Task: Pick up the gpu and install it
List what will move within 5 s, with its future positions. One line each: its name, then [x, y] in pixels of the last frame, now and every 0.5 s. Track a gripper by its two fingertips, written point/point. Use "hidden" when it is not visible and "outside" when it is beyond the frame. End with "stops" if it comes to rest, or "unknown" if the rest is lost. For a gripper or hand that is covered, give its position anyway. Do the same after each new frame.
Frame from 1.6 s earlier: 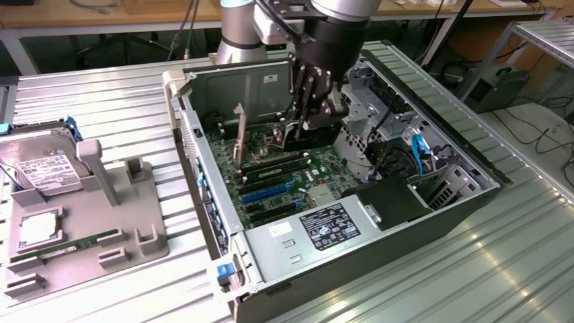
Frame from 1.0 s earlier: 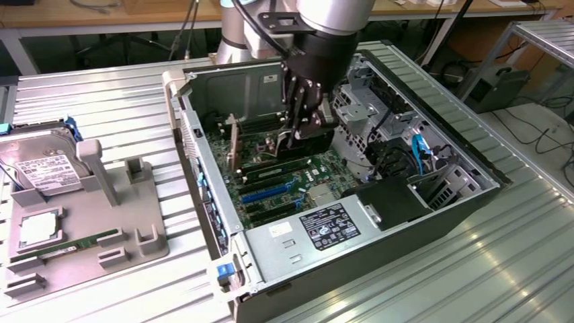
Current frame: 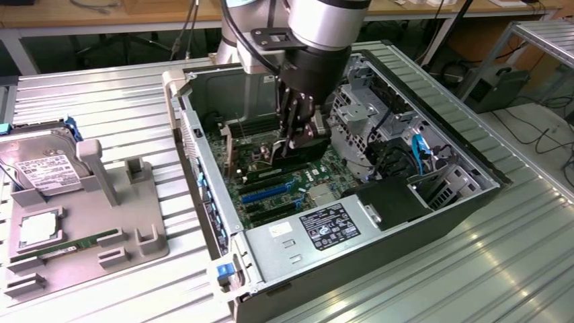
graphics card: [276, 153] [275, 154] [274, 155] [274, 155] [274, 156] [274, 161] [272, 166] [271, 170] stops
gripper: [286, 146]/[289, 154] [284, 148]/[288, 156] [284, 148]/[288, 156] [284, 148]/[288, 156] [284, 150]/[288, 157] [283, 155]/[287, 162] [281, 160]/[285, 168] [280, 163]/[284, 171] stops

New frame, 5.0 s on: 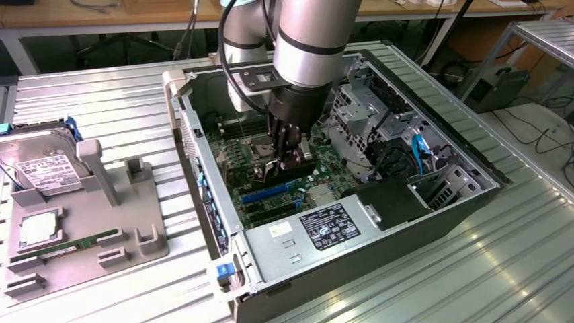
graphics card: [269, 171] [268, 173] [268, 174] [267, 176] [266, 179] [266, 179] [266, 180] stops
gripper: [278, 165]/[282, 172] [278, 166]/[281, 173] [277, 168]/[281, 175] [275, 170]/[279, 177] [275, 172]/[278, 180] [275, 173]/[278, 181] [274, 173]/[278, 181] [274, 174]/[278, 182] stops

